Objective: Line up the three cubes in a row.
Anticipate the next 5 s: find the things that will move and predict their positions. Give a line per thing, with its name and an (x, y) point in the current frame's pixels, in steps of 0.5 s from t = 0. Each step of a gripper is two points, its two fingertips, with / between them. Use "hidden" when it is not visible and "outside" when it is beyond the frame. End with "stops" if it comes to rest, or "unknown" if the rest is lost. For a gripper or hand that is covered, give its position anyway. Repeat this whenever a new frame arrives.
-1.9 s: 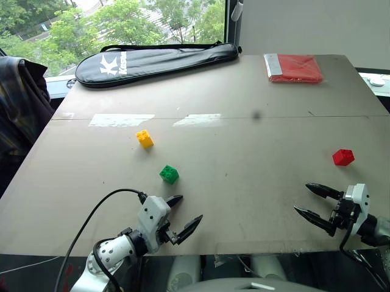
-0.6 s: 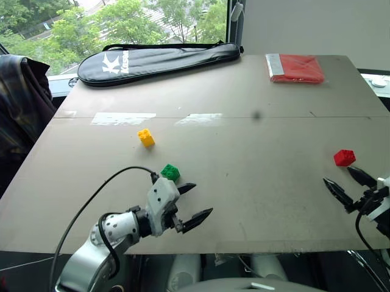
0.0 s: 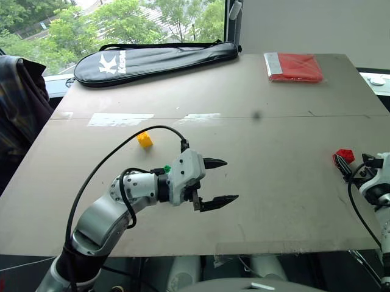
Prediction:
red cube: (344, 158) (329, 157) (281, 164) (283, 166) (283, 166) (283, 166) (283, 166) (286, 167) stops
green cube: (169, 174) (167, 175) (166, 175) (164, 175) hidden hidden (165, 174) (195, 165) (235, 164) (260, 169) (261, 166)
left gripper: (228, 163)/(239, 196) (223, 162)/(234, 195) (219, 164)/(229, 196) (222, 162)/(231, 195) (188, 156)/(211, 178) (175, 162)/(197, 177) (161, 168)/(183, 177) (194, 160)/(207, 170) (237, 158)/(242, 171) (262, 164)/(265, 177) (261, 162)/(264, 175)
right gripper: (360, 155)/(335, 155) (335, 153)/(321, 156) (286, 159)/(272, 162) (296, 164)/(269, 167) (291, 156)/(266, 171) (283, 168)/(263, 189) (275, 180)/(260, 208) (281, 178)/(267, 207) (300, 179)/(283, 206) (317, 184)/(296, 208) (317, 182)/(296, 206)

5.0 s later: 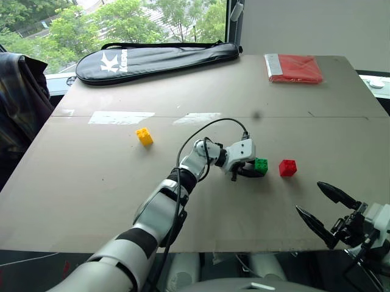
yellow cube: (144, 137) (144, 137) (144, 137) (144, 137) (158, 137) (175, 138) (205, 144) (219, 154) (233, 164) stops
left gripper: (261, 162)/(264, 175) (263, 159)/(264, 182) (200, 151)/(214, 164) (136, 144)/(164, 146) (146, 142)/(167, 143) (168, 138)/(183, 142) (201, 141)/(211, 148) (217, 149)/(222, 163) (233, 156)/(234, 179) (234, 155)/(235, 179) (232, 152)/(235, 175)
right gripper: (317, 182)/(296, 206) (316, 182)/(295, 206) (301, 170)/(283, 196) (286, 158)/(272, 186) (286, 161)/(272, 190) (288, 167)/(274, 195) (292, 173)/(277, 201) (295, 176)/(278, 202) stops

